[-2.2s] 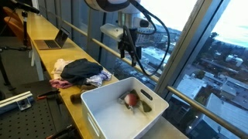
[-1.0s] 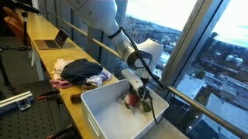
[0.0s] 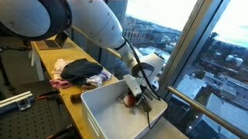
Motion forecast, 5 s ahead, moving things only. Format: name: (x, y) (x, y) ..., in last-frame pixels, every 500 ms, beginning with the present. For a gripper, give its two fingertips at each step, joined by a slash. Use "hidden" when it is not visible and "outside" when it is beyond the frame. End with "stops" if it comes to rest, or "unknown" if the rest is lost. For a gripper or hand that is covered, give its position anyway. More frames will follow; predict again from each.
red plush radish with green leaves: (134, 102) (141, 95) (150, 86) (126, 71) (102, 59) (79, 71) (67, 93) stops
gripper: (134, 105)/(128, 96) (136, 105)/(134, 101) (148, 81)/(146, 79) (132, 58)/(131, 57) (100, 57)/(99, 55) (81, 59)/(77, 54) (90, 54)/(84, 46) (103, 53)/(94, 44) (102, 52)/(94, 44) (102, 52)/(94, 44) (111, 49)/(101, 41)

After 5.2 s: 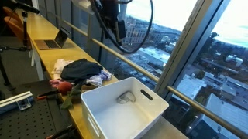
gripper: (119, 46)/(108, 39) (136, 58)/(123, 50) (135, 75)/(123, 65) (142, 81)/(129, 71) (142, 86)/(130, 76) (144, 91)/(131, 80) (143, 91)/(130, 80) (141, 93)/(128, 82) (139, 95)/(126, 85) (139, 99)/(124, 88) (133, 100)/(120, 89)

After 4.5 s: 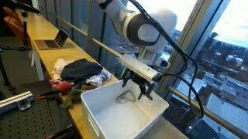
gripper: (139, 99)/(124, 88) (132, 100)/(119, 89) (130, 95)/(120, 88) (138, 99)/(127, 93) (137, 107)/(127, 99) (137, 108)/(132, 104) (135, 105)/(132, 102) (132, 95)/(125, 90) (133, 102)/(124, 95) (135, 104)/(125, 96) (134, 100)/(124, 93)

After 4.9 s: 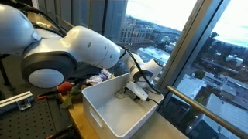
small grey sock: (124, 94) (125, 94) (127, 96) (132, 87) (138, 76) (124, 60) (102, 55) (89, 52) (87, 58) (84, 62) (79, 64)
white plastic bin: (121, 106) (122, 106) (122, 106) (124, 105) (126, 103) stops
gripper: (133, 101)/(124, 93) (134, 100)/(126, 94) (132, 99)/(129, 97) (135, 97)/(135, 97) (140, 77)/(140, 77) (125, 59)/(125, 59) (102, 54)/(102, 54) (89, 51)/(89, 51) (89, 58)/(89, 58) (86, 67)/(82, 66) (83, 67)/(75, 64)

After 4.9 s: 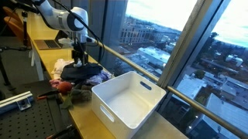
dark navy garment: (81, 72) (81, 72) (80, 72) (81, 73) (83, 73) (85, 74) (96, 66) (112, 52) (133, 31) (154, 8) (165, 17)
purple checkered cloth: (97, 77) (97, 77) (97, 77) (98, 77) (99, 77) (100, 77) (103, 73) (110, 69) (127, 61) (149, 52) (148, 60)
pink cloth: (62, 83) (62, 83) (62, 83) (63, 83) (65, 83) (66, 82) (69, 82) stops
gripper: (83, 68)/(77, 65) (86, 62)/(78, 59) (94, 64)/(84, 60) (87, 75)/(78, 70) (89, 77)/(82, 73) (88, 75)/(85, 74) (95, 66)/(94, 66) (112, 56)/(111, 55) (132, 35)/(132, 35) outside (162, 15)/(161, 15)

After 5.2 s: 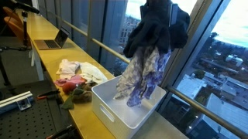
small grey sock: hidden hidden (117, 85) (111, 92) stops
dark navy garment: (157, 31) (139, 65) (125, 98) (126, 103) stops
purple checkered cloth: (143, 74) (131, 95) (133, 109) (132, 114) stops
cream white towel: (92, 73) (92, 73) (92, 73) (92, 73) (92, 73) (92, 73) (92, 73) (92, 73) (93, 73) (99, 72) (109, 68)
pink cloth: (70, 81) (70, 81) (70, 81) (70, 81) (70, 81) (70, 81) (71, 81) (72, 81) (74, 80) (78, 80) (82, 79)
gripper: (155, 34)/(155, 34) (139, 64)/(138, 64) (139, 71)/(132, 66) (133, 61)/(121, 54) (114, 61)/(104, 56) (106, 74)/(96, 70) (102, 78)/(93, 75) (101, 78)/(94, 76) (100, 77)/(98, 77) (106, 68)/(105, 68) (120, 56)/(119, 56)

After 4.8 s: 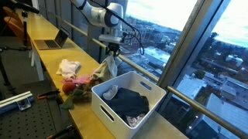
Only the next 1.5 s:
cream white towel: (105, 70) (116, 64) (126, 58) (134, 54)
pink cloth: (81, 79) (83, 79) (86, 78) (88, 78)
gripper: (114, 61)/(113, 61) (129, 47)/(128, 47) (144, 25)/(143, 25) (147, 29)/(146, 29)

